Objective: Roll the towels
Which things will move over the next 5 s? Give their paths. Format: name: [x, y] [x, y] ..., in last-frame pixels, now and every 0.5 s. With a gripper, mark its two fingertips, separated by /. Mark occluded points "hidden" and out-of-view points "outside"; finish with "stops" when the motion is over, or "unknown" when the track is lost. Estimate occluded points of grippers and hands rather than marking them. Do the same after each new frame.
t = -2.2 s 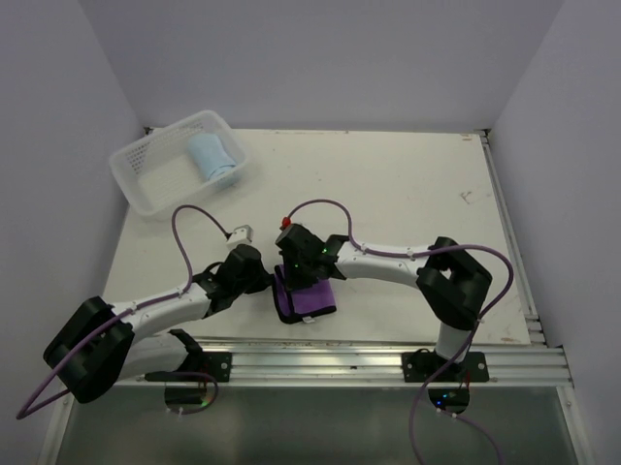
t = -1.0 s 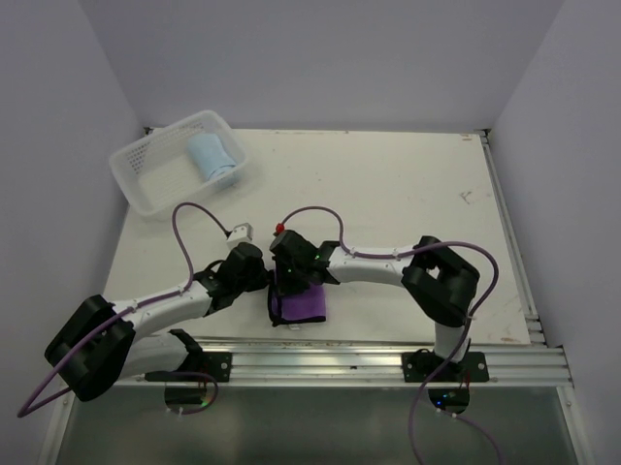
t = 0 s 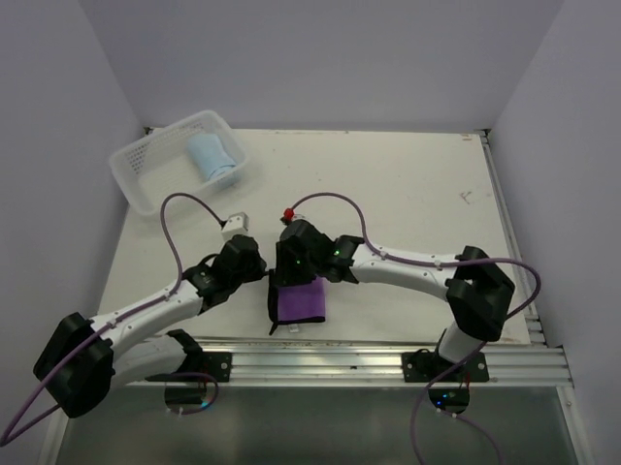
robot's left gripper: [264, 263]/[264, 263] [296, 258]/[296, 258] [294, 285]/[294, 285] [284, 291]/[284, 291] [277, 296]/[277, 296] stops
robot's right gripper: [275, 282]/[284, 281] [328, 280]/[328, 280] [319, 269]/[319, 269] [313, 272]/[313, 272] [314, 271]/[314, 271] [317, 269]/[317, 269] [324, 302]/[324, 302] [320, 294]/[320, 294] [320, 307]/[320, 307] [319, 302]/[319, 302] [324, 304]/[331, 304]

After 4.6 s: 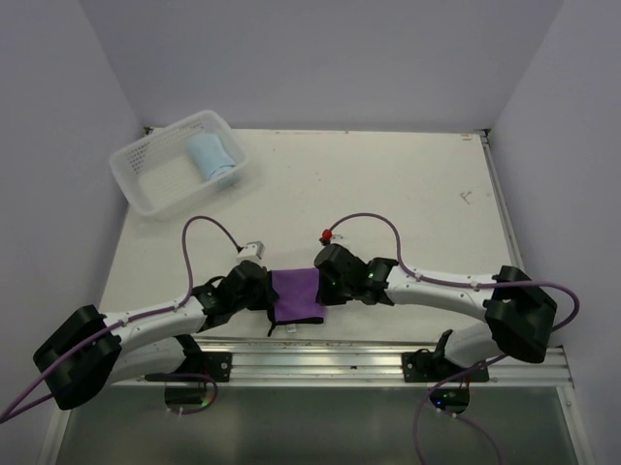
purple towel with black trim: [296, 295] [296, 295] [296, 295] [296, 295] [296, 296] [301, 298] [308, 298] [315, 298] [317, 296] [319, 294] [320, 291]
robot's left gripper: [277, 295]/[277, 295] [277, 295]/[277, 295] [278, 295]/[278, 295] [278, 294]/[278, 294] [278, 294]/[278, 294] [279, 295]/[279, 295] [282, 295]/[282, 295] [290, 288]/[290, 288] [316, 280]/[316, 280] [323, 284]/[323, 284] [325, 281]/[325, 281]
robot's right gripper: [318, 299]/[318, 299] [325, 307]/[334, 307] [313, 313]/[327, 315] [313, 314]/[321, 316] [316, 316]/[318, 316] [322, 313]/[323, 313] [333, 310]/[335, 310] [343, 311]/[344, 310] [344, 306]/[345, 306] stops

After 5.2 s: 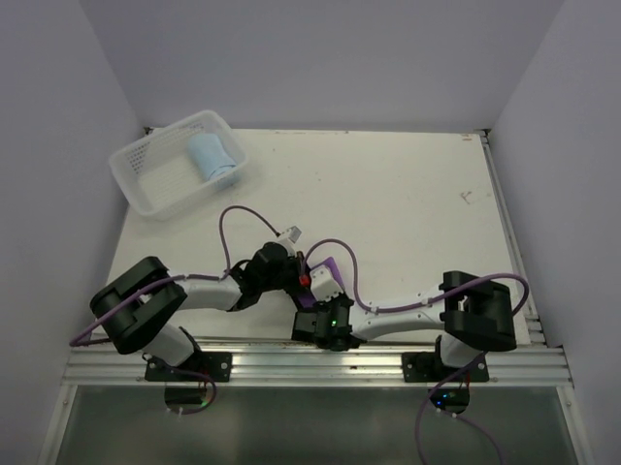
purple towel with black trim: [320, 291] [316, 288] [312, 287] [310, 290] [310, 297] [311, 301] [314, 298] stops
robot's left gripper: [325, 285]/[325, 285] [323, 283]/[323, 283] [321, 288]/[321, 288] [301, 281]/[301, 281] [282, 270]/[296, 267] [291, 260]/[306, 261] [311, 266]/[321, 271] [310, 255]/[318, 259] [314, 243]/[325, 244] [302, 258]/[320, 256] [312, 272]/[329, 268]
robot's right gripper: [347, 304]/[348, 304] [343, 300]/[344, 300] [339, 299]/[340, 299] [336, 302]/[337, 301] [338, 309]/[339, 308] [336, 315]/[337, 314] [343, 305]/[344, 304] [342, 307]/[343, 306] [341, 299]/[342, 298] stops

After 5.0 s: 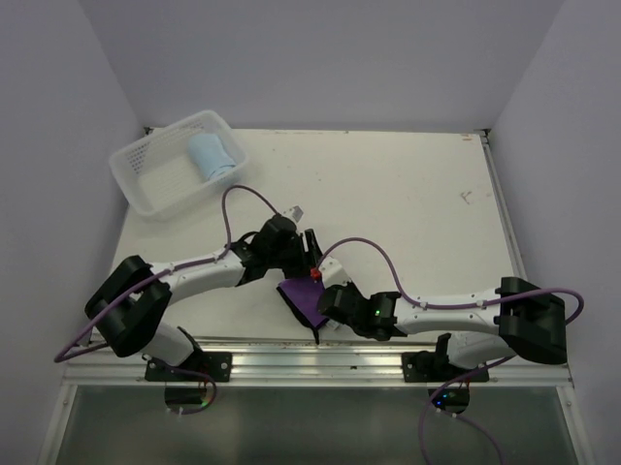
robot's left gripper: [312, 271]/[330, 267] [325, 267]/[339, 265] [321, 270]/[334, 270] [325, 270]/[339, 271] [332, 275]/[337, 276] [333, 276]/[333, 276] [322, 281]/[322, 281] [319, 275]/[319, 275] [321, 271]/[321, 271] [320, 270]/[320, 270] [315, 270]/[319, 269]
robot's right gripper: [341, 299]/[342, 298] [336, 303]/[337, 302] [336, 299]/[337, 298] [335, 300]/[336, 299] [339, 303]/[341, 302] [336, 303]/[346, 302] [343, 310]/[357, 309] [331, 307]/[350, 305] [319, 307]/[336, 304] [325, 305]/[326, 305] [326, 306]/[327, 306]

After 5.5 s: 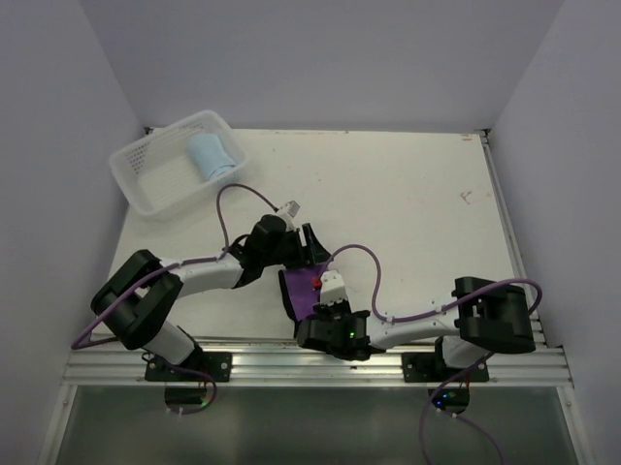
robot's left gripper: [315, 261]/[332, 258] [318, 274]/[336, 273] [318, 275]/[328, 275] [323, 269]/[326, 270] [324, 273]/[324, 273] [319, 276]/[319, 276] [316, 278]/[316, 278] [314, 279]/[314, 279] [312, 272]/[312, 272] stops
robot's right gripper: [330, 307]/[331, 307] [329, 307]/[330, 307] [329, 307]/[330, 307] [329, 308]/[330, 308] [332, 311]/[333, 311] [330, 313]/[330, 312] [321, 317]/[322, 317] [318, 319]/[320, 317] [307, 334]/[314, 327] [324, 311]/[328, 309] [328, 287]/[328, 287]

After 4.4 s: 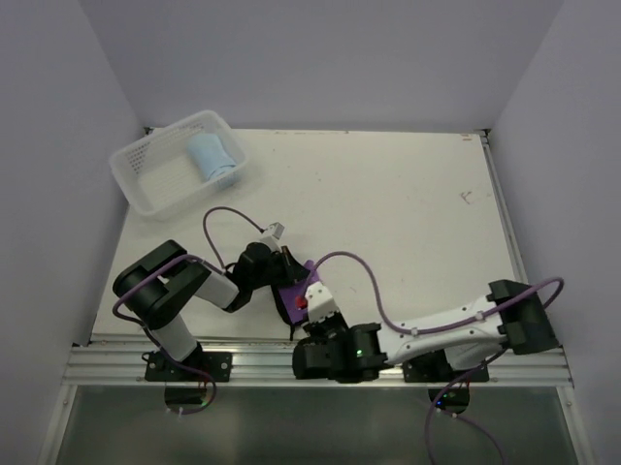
robot's left gripper: [310, 272]/[310, 272] [309, 272]/[309, 272] [306, 273]/[306, 273] [305, 273]/[305, 273] [305, 271]/[305, 271] [301, 263]/[307, 262] [297, 250]/[311, 248] [305, 265]/[319, 263] [294, 274]/[311, 275] [299, 272]/[306, 273] [308, 270]/[308, 270]
robot's right gripper: [320, 319]/[325, 316] [330, 288]/[330, 288] [316, 294]/[316, 294] [314, 302]/[314, 302] [309, 304]/[309, 304] [307, 303]/[307, 303] [306, 303]/[306, 303] [306, 303]/[306, 303] [306, 302]/[306, 302] [311, 302]/[311, 302] [324, 302]/[324, 302]

